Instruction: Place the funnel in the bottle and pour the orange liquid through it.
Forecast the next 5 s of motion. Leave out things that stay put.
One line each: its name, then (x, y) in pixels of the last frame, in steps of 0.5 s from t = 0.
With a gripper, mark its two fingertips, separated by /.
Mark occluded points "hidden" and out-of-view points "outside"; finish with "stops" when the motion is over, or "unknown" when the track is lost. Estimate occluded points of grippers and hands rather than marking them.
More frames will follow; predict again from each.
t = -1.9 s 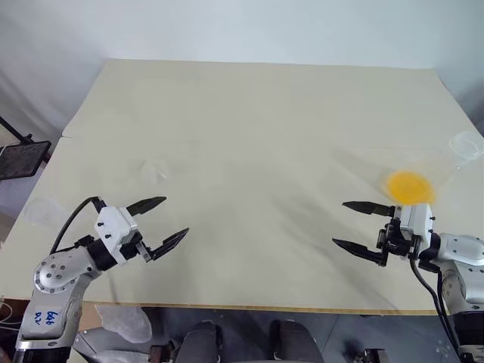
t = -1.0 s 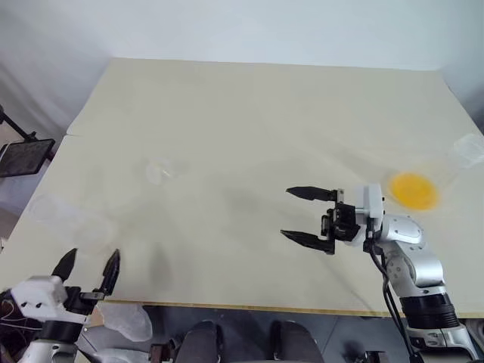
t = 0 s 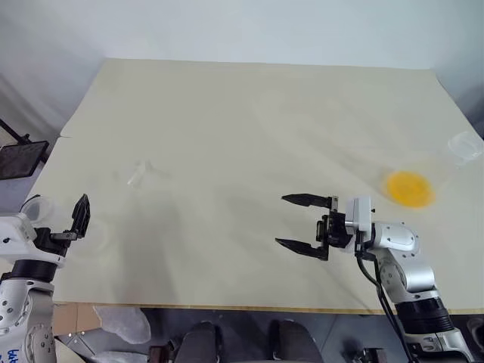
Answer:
frosted plastic conical bottle: (74, 223) (83, 212) (216, 176) (278, 181) (282, 183) stops
small clear funnel: (141, 172) (129, 169) (127, 165) (127, 167) (135, 171) (137, 171) (137, 171) (137, 171) (137, 171) (137, 171) (139, 168)
left gripper: (40, 197)/(85, 194) (52, 186)/(95, 182) (221, 147)/(238, 162) (299, 155)/(306, 178) (304, 154)/(314, 188) (283, 138)/(296, 171) (223, 137)/(241, 170) (102, 210)/(136, 219) (107, 188)/(142, 194) (128, 170)/(156, 174) (138, 169)/(145, 170)
right gripper: (281, 197)/(275, 239) (285, 195)/(276, 236) (352, 197)/(330, 230) (385, 211)/(352, 239) (381, 208)/(347, 234) (373, 203)/(340, 230) (350, 188)/(322, 219) (307, 192)/(294, 230) (299, 193)/(289, 232) (302, 193)/(289, 230) (302, 191)/(288, 228)

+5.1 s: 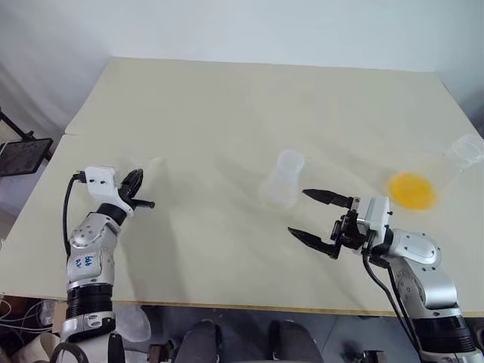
small clear funnel: (140, 167) (180, 105) (236, 121) (273, 144) (288, 153) stops
large clear conical flask: (432, 172) (432, 172) (432, 172) (432, 172) (432, 172) (432, 172) (432, 172) (432, 172) (429, 171) (387, 144) (349, 126)
left gripper: (139, 169)/(142, 169) (171, 116)/(175, 119) (236, 124)/(235, 135) (282, 137)/(276, 158) (274, 143)/(270, 175) (200, 166)/(212, 198) (207, 175)/(223, 206) (210, 177)/(228, 208) (211, 176)/(230, 208) (214, 169)/(234, 201) (221, 169)/(240, 200)
right gripper: (302, 191)/(287, 228) (331, 199)/(309, 231) (363, 197)/(333, 223) (386, 195)/(350, 215) (421, 205)/(385, 217) (482, 231)/(457, 231) (477, 170)/(436, 166) (476, 148)/(430, 144) (475, 144)/(433, 138) (430, 118)/(379, 117) (344, 103)/(318, 125)

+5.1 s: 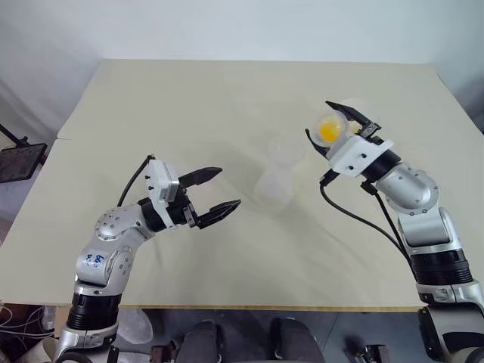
large clear conical flask: (342, 123) (343, 115) (344, 103) (344, 92) (340, 91) (341, 89) (337, 93) (336, 90) (337, 88) stops
left gripper: (222, 169)/(241, 200) (224, 170)/(243, 201) (225, 170)/(244, 201) (227, 171)/(246, 202) (229, 171)/(249, 201) (231, 169)/(250, 200) (232, 169)/(253, 198) (231, 168)/(252, 197) (232, 168)/(253, 197) (233, 167)/(254, 196) (233, 164)/(255, 195)
right gripper: (325, 101)/(306, 129) (316, 101)/(303, 129) (309, 95)/(302, 125) (303, 88)/(300, 120) (298, 92)/(298, 123) (299, 92)/(298, 123) (293, 98)/(295, 129) (293, 95)/(295, 127) stops

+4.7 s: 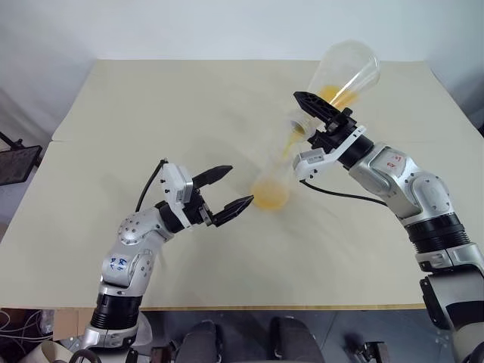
large clear conical flask: (337, 85) (337, 84) (337, 82) (337, 83) (335, 79) (337, 77) (339, 72) (341, 67) (341, 66) (344, 75) (349, 89)
left gripper: (233, 166)/(254, 196) (234, 163)/(256, 194) (236, 163)/(258, 195) (238, 164)/(260, 195) stops
right gripper: (293, 93)/(295, 125) (293, 92)/(295, 123) (293, 91)/(295, 123) (293, 93)/(294, 124) (290, 91)/(292, 122) (291, 89)/(293, 121) (292, 86)/(291, 113) (293, 82)/(289, 104) (293, 81)/(288, 101) (304, 78)/(294, 102) (323, 74)/(303, 104)

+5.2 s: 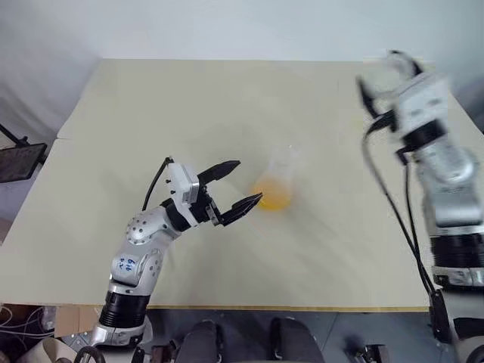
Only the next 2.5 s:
large clear conical flask: (376, 91) (403, 172) (419, 184) (420, 186) (416, 187) (413, 191)
left gripper: (240, 162)/(263, 194) (240, 162)/(262, 194) (242, 161)/(263, 194) (240, 164)/(259, 196) (221, 181)/(238, 213) (207, 196)/(222, 228)
right gripper: (390, 51)/(358, 77) (431, 138)/(395, 140) (463, 156)/(417, 154) (482, 136)/(448, 134) (411, 167)/(390, 191) (367, 200)/(355, 240)

